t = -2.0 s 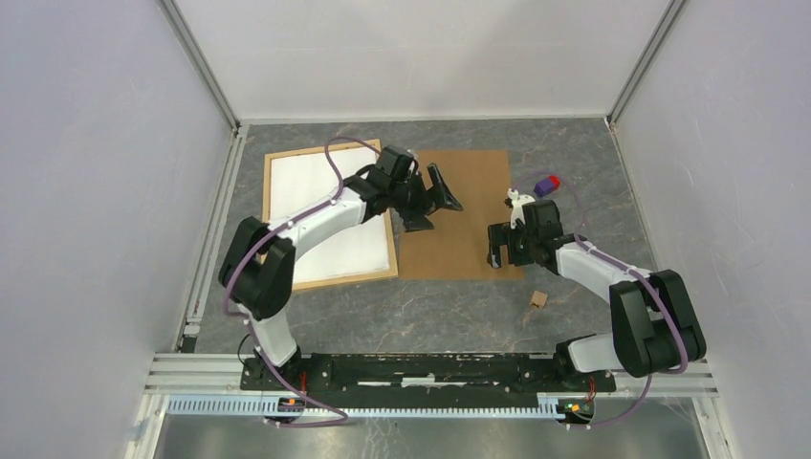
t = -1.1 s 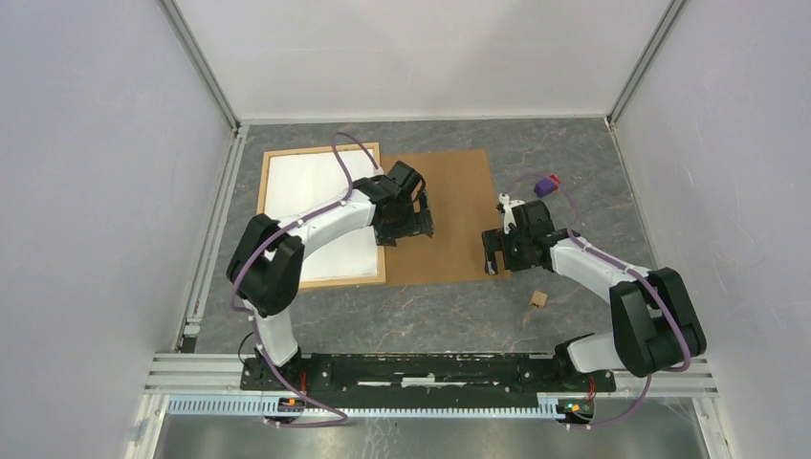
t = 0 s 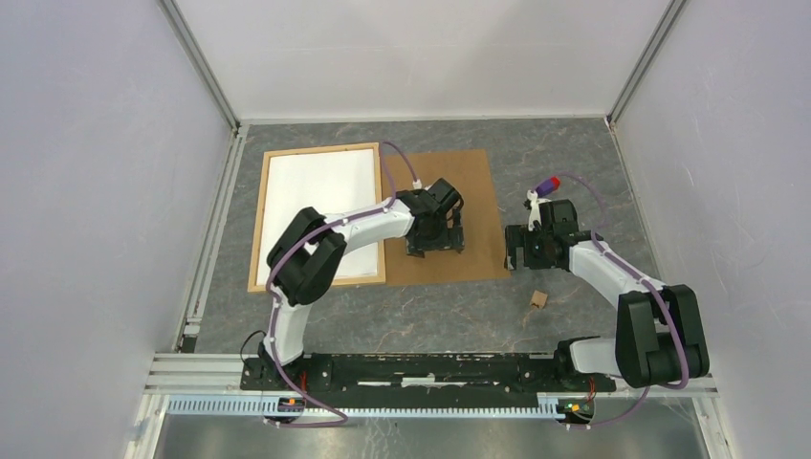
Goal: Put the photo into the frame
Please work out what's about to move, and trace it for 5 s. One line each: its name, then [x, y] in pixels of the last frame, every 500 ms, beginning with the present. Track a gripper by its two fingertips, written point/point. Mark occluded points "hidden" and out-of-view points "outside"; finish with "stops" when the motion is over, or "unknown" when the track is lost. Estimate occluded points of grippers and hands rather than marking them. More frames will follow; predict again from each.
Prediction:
robot's left gripper: [426, 255]/[458, 251] [377, 296]/[411, 290] [386, 283]/[419, 276] [408, 274]/[440, 268] [410, 273]/[441, 264] [428, 251]/[458, 240] [406, 257]/[438, 244] [400, 233]/[434, 226] [386, 216]/[418, 216] [386, 224]/[417, 226] [389, 224]/[420, 228]
robot's right gripper: [505, 264]/[537, 262] [495, 267]/[526, 263] [488, 263]/[518, 259] [494, 259]/[524, 256] [494, 256]/[524, 253] [491, 264]/[520, 260] stops

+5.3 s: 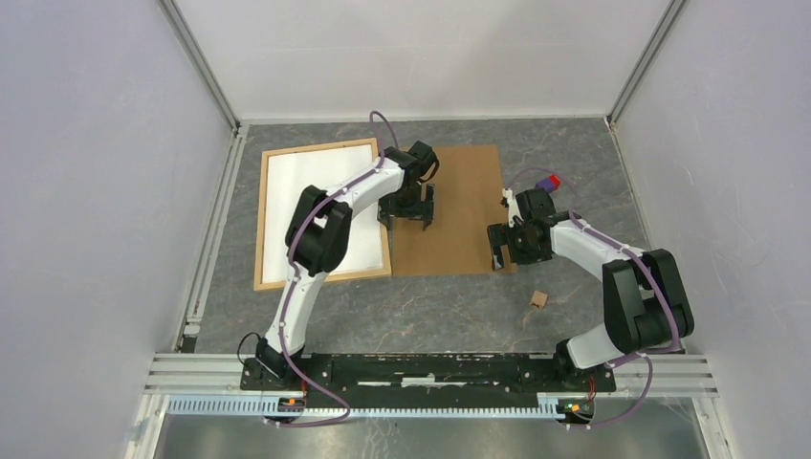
brown backing board: [449, 209] [455, 210] [462, 210] [465, 212] [460, 209] [437, 214] stops
robot's left gripper: [391, 228]/[423, 229] [397, 235]/[427, 229] [412, 237]/[437, 224] [416, 240]/[442, 229] [419, 223]/[445, 211] [398, 236]/[428, 226] [385, 228]/[418, 220] [393, 237]/[426, 234] [381, 245]/[413, 243] [371, 245]/[403, 241] [391, 243]/[423, 239]
robot's right gripper: [494, 267]/[524, 262] [488, 262]/[518, 257] [497, 262]/[528, 256] [502, 265]/[533, 260] [491, 265]/[521, 261] [474, 267]/[503, 262] [459, 258]/[486, 253] [461, 260]/[489, 254] [482, 269]/[512, 264] stops

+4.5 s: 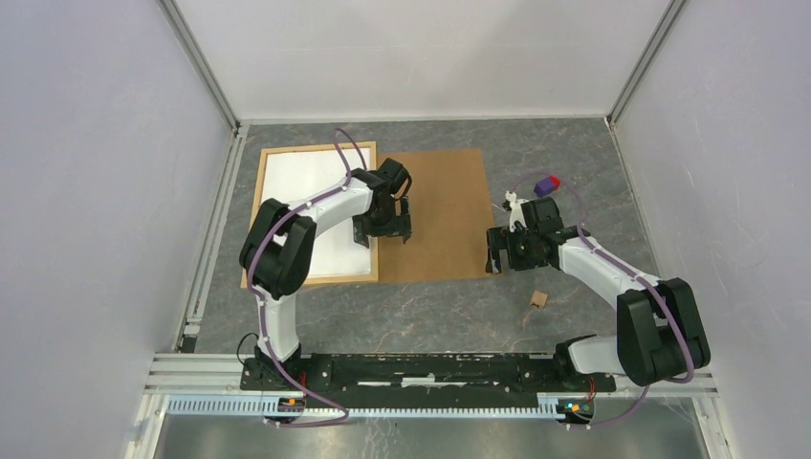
brown backing board: [436, 214] [435, 214] [435, 214] [435, 214] [435, 214] [437, 213] [436, 210] [423, 209] [383, 222] [366, 230] [364, 231]
robot's left gripper: [371, 245]/[403, 241] [391, 244]/[423, 239] [378, 245]/[409, 238] [372, 246]/[404, 240] [379, 249]/[411, 242] [386, 250]/[414, 236] [387, 248]/[414, 232] [382, 239]/[408, 221] [334, 259]/[361, 239] [277, 242]/[310, 226] [238, 201]/[265, 181]
robot's right gripper: [487, 269]/[517, 264] [487, 269]/[517, 265] [487, 270]/[517, 266] [486, 265]/[516, 260] [483, 258]/[512, 255] [474, 251]/[500, 249] [475, 252]/[500, 249] [468, 250]/[494, 245] [428, 260]/[452, 253] [409, 289]/[428, 280] [418, 269]/[436, 264]

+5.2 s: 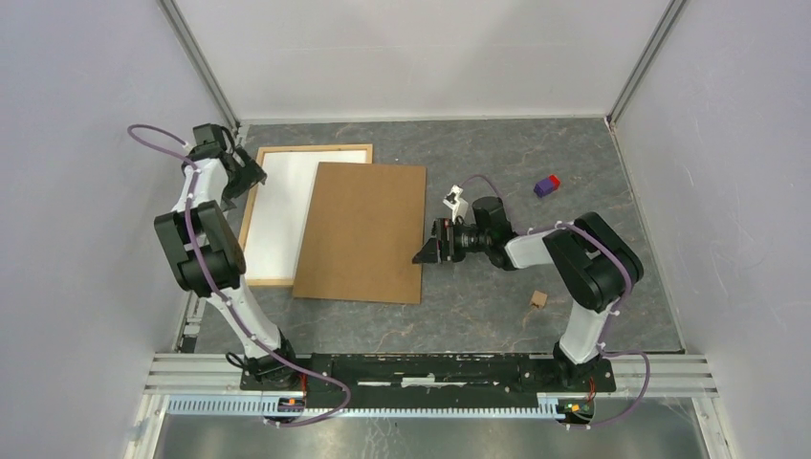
wooden picture frame: [307, 214] [307, 214] [307, 214] [312, 216] [332, 225] [352, 234] [363, 239] [366, 241] stops
brown backing board: [364, 231] [359, 228] [354, 225] [353, 225] [360, 232] [367, 239] [378, 245] [380, 244] [372, 241] stops
robot's left gripper: [235, 204]/[260, 183] [248, 204]/[270, 183] [257, 201]/[277, 180] [238, 188]/[259, 167] [249, 198]/[269, 176] [282, 208]/[300, 186] [298, 236]/[313, 210] [300, 246]/[314, 219] stops
robot's right gripper: [414, 261]/[429, 258] [405, 248]/[414, 248] [405, 243]/[405, 243] [404, 239]/[404, 239] [405, 240]/[405, 240] [416, 240]/[416, 240] [436, 253]/[436, 253] [437, 251]/[437, 251] [427, 247]/[428, 248] [409, 247]/[413, 248] [413, 247]/[414, 247]

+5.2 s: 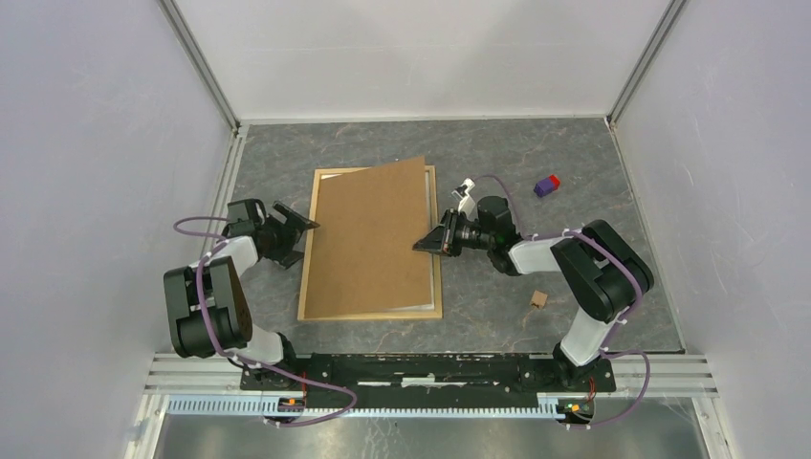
brown backing board: [370, 240] [379, 236] [374, 236] [375, 237] [381, 238] stops
robot's left gripper: [305, 252]/[318, 226] [306, 255]/[320, 228] [307, 255]/[319, 228] [308, 255]/[320, 228] [310, 257]/[323, 230] [306, 261]/[319, 233] [303, 262]/[318, 235] [308, 267]/[324, 241] [310, 267]/[326, 240] [315, 264]/[330, 238] [317, 265]/[333, 239]
robot's right gripper: [415, 246]/[416, 246] [423, 243]/[423, 243] [419, 243]/[419, 243] [417, 245]/[422, 247] [424, 249]/[438, 247] [437, 248]/[457, 243] [444, 264]/[461, 260] [443, 274]/[458, 270] [440, 269]/[452, 266] [435, 274]/[446, 272] [428, 268]/[441, 265]

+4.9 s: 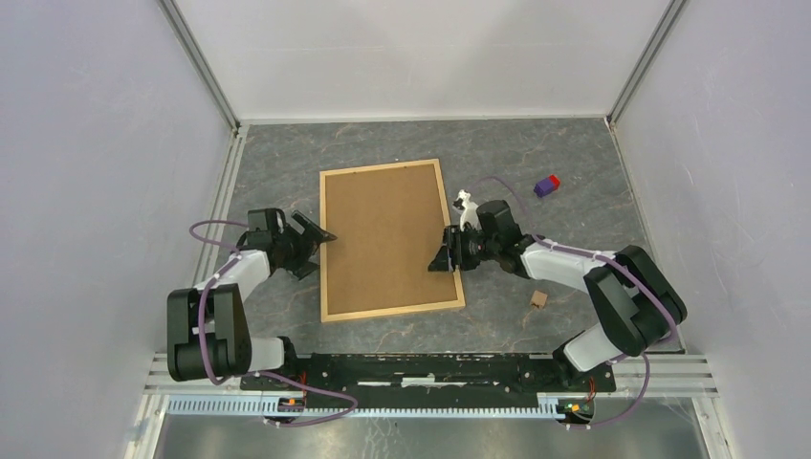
wooden picture frame: [387, 238] [387, 238] [387, 238] [387, 238] [387, 238] [387, 238] [387, 238] [387, 238] [388, 237] [404, 240] [418, 242]
brown backing board: [387, 238] [387, 238] [387, 238] [387, 238] [387, 238] [387, 238] [387, 238] [387, 238] [388, 237] [404, 240] [418, 242]
robot's left gripper: [318, 263]/[334, 238] [318, 267]/[335, 241] [316, 263]/[339, 242] [325, 252]/[355, 240] [327, 249]/[359, 240] [308, 254]/[337, 239] [317, 264]/[340, 250] [317, 262]/[341, 246] [322, 257]/[346, 242] [331, 257]/[351, 245] [342, 280]/[356, 273]
robot's right gripper: [428, 268]/[440, 266] [426, 279]/[443, 273] [429, 275]/[454, 264] [442, 267]/[471, 256] [448, 267]/[478, 259] [453, 268]/[476, 263] [449, 253]/[468, 248] [448, 249]/[459, 246] [453, 244]/[456, 244] [483, 249]/[486, 249] [484, 249]/[488, 248]

